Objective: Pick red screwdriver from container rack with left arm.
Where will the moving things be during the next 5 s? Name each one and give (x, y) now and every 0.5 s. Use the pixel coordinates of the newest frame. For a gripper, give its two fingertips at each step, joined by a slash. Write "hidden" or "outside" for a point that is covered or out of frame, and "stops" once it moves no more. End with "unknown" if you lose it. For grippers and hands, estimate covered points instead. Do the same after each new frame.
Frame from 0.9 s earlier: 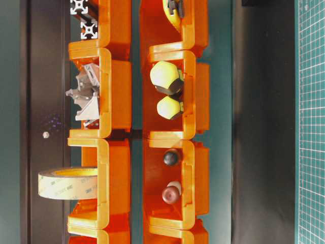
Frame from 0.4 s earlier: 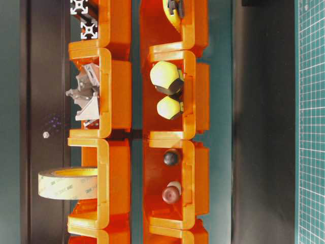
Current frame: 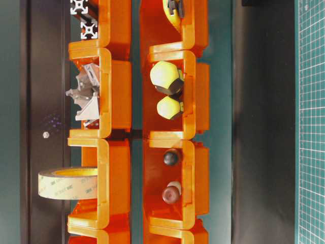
red and white screwdriver: (173, 191) (173, 191) (173, 191) (173, 191) (173, 191) (173, 191) (173, 191) (173, 191) (173, 191) (172, 188) (161, 182)
black two-finger gripper: outside (96, 236)/(102, 239) (136, 218)/(140, 221) (163, 205)/(167, 207) (156, 188)/(167, 191) (135, 176)/(183, 183) (148, 183)/(194, 192) (159, 185)/(204, 194) (162, 187)/(206, 196) (165, 186)/(192, 191) (150, 181)/(172, 184)

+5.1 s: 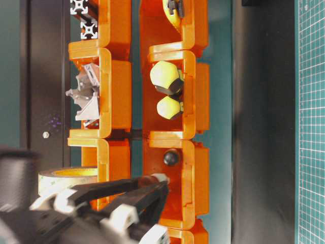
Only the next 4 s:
red and white screwdriver: (157, 180) (84, 214) (126, 206) (185, 170) (255, 117) (274, 102) (279, 101) hidden hidden
black two-finger gripper: (144, 180)/(167, 182) (30, 223)/(57, 232) (79, 223)/(102, 240) (149, 184)/(170, 203) (231, 118)/(253, 136) (251, 100)/(275, 118) (234, 114)/(258, 134) (184, 149)/(206, 174) (145, 176)/(167, 204)

